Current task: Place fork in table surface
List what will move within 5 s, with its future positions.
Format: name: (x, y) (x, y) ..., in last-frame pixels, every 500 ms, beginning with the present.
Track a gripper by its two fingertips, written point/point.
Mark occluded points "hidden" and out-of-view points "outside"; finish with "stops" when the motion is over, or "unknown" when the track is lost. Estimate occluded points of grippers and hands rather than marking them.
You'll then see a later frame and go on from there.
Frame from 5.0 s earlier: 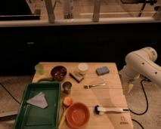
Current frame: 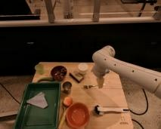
robot's right gripper: (100, 88)/(93, 74) (99, 88)/(91, 74) (98, 88)/(90, 74) (97, 89)/(89, 75) (97, 89)/(89, 76) (97, 90)/(89, 76) (97, 91)/(89, 78) (97, 93)/(89, 79) (96, 94)/(89, 80) (96, 96)/(89, 82) (96, 97)/(89, 83)

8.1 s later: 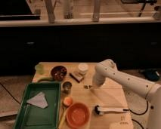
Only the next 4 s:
metal fork: (94, 86) (94, 86) (94, 86) (94, 86) (94, 86) (94, 86) (94, 84) (94, 82) (95, 81)
robot's right gripper: (97, 95)/(91, 82) (96, 95)/(90, 81) (97, 94)/(91, 81) (96, 91)/(92, 84) (94, 87)/(94, 86) (94, 87)/(94, 87) (94, 86)/(93, 85) (94, 82)/(93, 81) (95, 83)/(95, 82)

